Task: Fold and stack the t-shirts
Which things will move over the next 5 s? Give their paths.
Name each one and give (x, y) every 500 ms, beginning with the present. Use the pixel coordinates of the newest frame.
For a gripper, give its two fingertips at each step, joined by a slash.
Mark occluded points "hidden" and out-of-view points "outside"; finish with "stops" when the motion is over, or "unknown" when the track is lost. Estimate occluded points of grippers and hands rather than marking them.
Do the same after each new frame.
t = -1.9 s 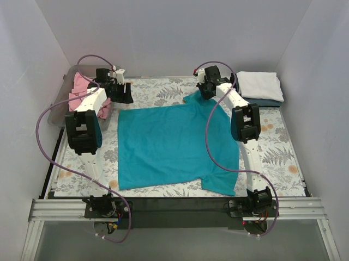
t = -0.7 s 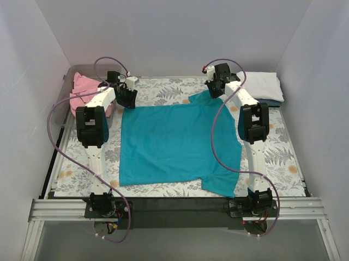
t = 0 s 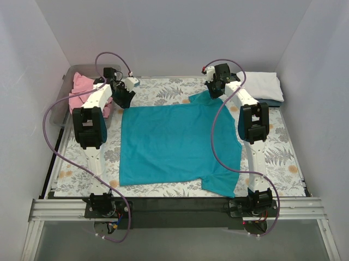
teal t-shirt: (181, 142) (181, 142) (181, 142) (181, 142) (181, 142) (181, 142) (182, 142) (182, 144) (182, 147) (182, 151) (182, 152)
robot's left gripper: (125, 103)/(129, 107) (131, 98)/(133, 104) (127, 100)/(129, 105) (128, 105)/(129, 110) (128, 109)/(128, 109) (127, 111)/(128, 112) (126, 106)/(126, 107) (124, 110)/(124, 111) (122, 115)/(123, 116) (123, 126)/(124, 127) (125, 137)/(126, 138)
robot's right gripper: (212, 97)/(212, 97) (212, 97)/(212, 97) (213, 98)/(213, 98) (212, 98)/(212, 98) (213, 99)/(213, 99) (214, 93)/(214, 93) (214, 95)/(214, 95) (217, 95)/(217, 95) (218, 102)/(218, 102) (219, 109)/(219, 109) (219, 115)/(219, 115)

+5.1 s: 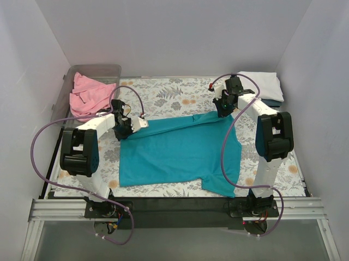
robot's left gripper: (125, 138)/(125, 139) (125, 135)/(125, 136) (125, 135)/(125, 136) (124, 134)/(124, 135) (124, 138)/(124, 139) (124, 132)/(124, 133) (124, 136)/(124, 137) (124, 135)/(124, 136) (124, 135)/(125, 138) (167, 106)/(171, 112) (187, 118)/(192, 120)
robot's right gripper: (219, 116)/(219, 116) (219, 117)/(219, 117) (220, 117)/(220, 117) (220, 118)/(220, 118) (220, 123)/(220, 123) (220, 121)/(220, 121) (220, 124)/(220, 124) (220, 123)/(220, 123) (219, 129)/(221, 127) (220, 112)/(224, 110) (220, 119)/(224, 118)

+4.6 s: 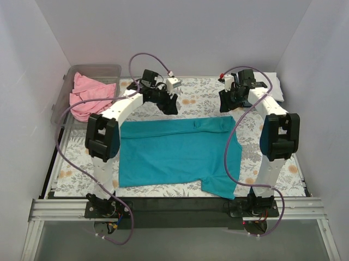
robot's left gripper: (173, 108)/(177, 113) (188, 117)/(193, 119) (195, 123)/(200, 125) (194, 122)/(198, 124) (197, 124)/(198, 124) (194, 131)/(195, 131) (195, 125)/(198, 127) (199, 124)/(203, 127) (202, 125)/(203, 126) (200, 130)/(201, 130) (195, 141)/(196, 143)
robot's right gripper: (220, 111)/(224, 109) (220, 118)/(224, 117) (219, 120)/(222, 120) (219, 121)/(222, 121) (220, 121)/(220, 121) (221, 126)/(221, 126) (221, 133)/(221, 133) (221, 134)/(221, 134) (221, 134)/(221, 134) (221, 137)/(221, 137) (223, 140)/(226, 136)

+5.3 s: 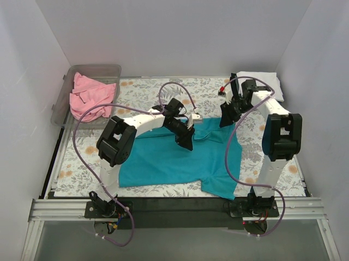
teal t-shirt: (181, 154) (181, 154) (181, 154) (182, 152) (179, 143) (179, 141) stops
robot's left gripper: (192, 147)/(193, 150) (183, 126)/(185, 128) (159, 123)/(163, 124) (143, 130)/(147, 130) (140, 116)/(146, 116) (133, 127)/(138, 129) (129, 139)/(134, 142) (127, 149)/(132, 153) (125, 166)/(126, 171) (124, 170)/(125, 175) (125, 170)/(125, 171)
robot's right gripper: (220, 126)/(222, 124) (215, 137)/(217, 136) (215, 136)/(218, 134) (214, 130)/(218, 128) (210, 119)/(219, 113) (219, 159)/(222, 148) (222, 179)/(225, 169) (223, 180)/(224, 177) (222, 175)/(222, 175) stops

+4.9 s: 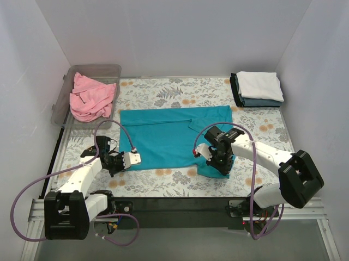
teal t-shirt: (178, 140) (178, 139) (178, 137) (178, 131) (178, 128) stops
robot's left gripper: (125, 170)/(125, 171) (124, 162)/(124, 164) (125, 156)/(125, 158) (125, 135)/(125, 136) (125, 125)/(125, 126) (125, 124)/(126, 125) (124, 120)/(125, 121) (125, 122)/(126, 122) (121, 115)/(125, 119) (123, 132)/(129, 136) (125, 140)/(131, 144)
robot's right gripper: (224, 174)/(224, 174) (224, 174)/(224, 174) (223, 152)/(223, 152) (222, 132)/(222, 132) (221, 123)/(221, 123) (220, 121)/(220, 121) (220, 117)/(220, 117) (219, 119)/(220, 119) (224, 121)/(230, 114) (228, 134)/(233, 131) (230, 143)/(233, 142)

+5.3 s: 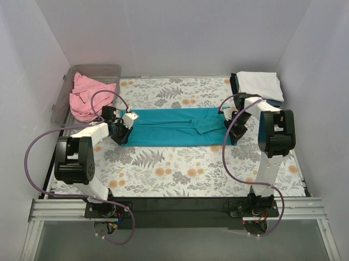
teal t-shirt: (178, 127) (178, 139) (178, 144) (178, 144) (178, 144) (178, 144) (178, 144) (178, 143) (178, 143) (177, 144) (176, 145)
robot's left gripper: (125, 141)/(127, 143) (124, 156)/(124, 157) (156, 133)/(158, 141) (198, 152)/(197, 159) (203, 150)/(202, 156) (204, 149)/(204, 150) (198, 128)/(199, 132) (190, 127)/(193, 136) (152, 134)/(157, 140) (142, 143)/(146, 148) (138, 151)/(143, 155)
robot's right gripper: (233, 144)/(233, 144) (238, 159)/(240, 158) (227, 134)/(229, 133) (226, 138)/(228, 138) (231, 146)/(231, 146) (232, 150)/(232, 150) (233, 150)/(233, 150) (227, 138)/(228, 138) (235, 154)/(236, 154) (235, 147)/(237, 146) (226, 114)/(228, 113)

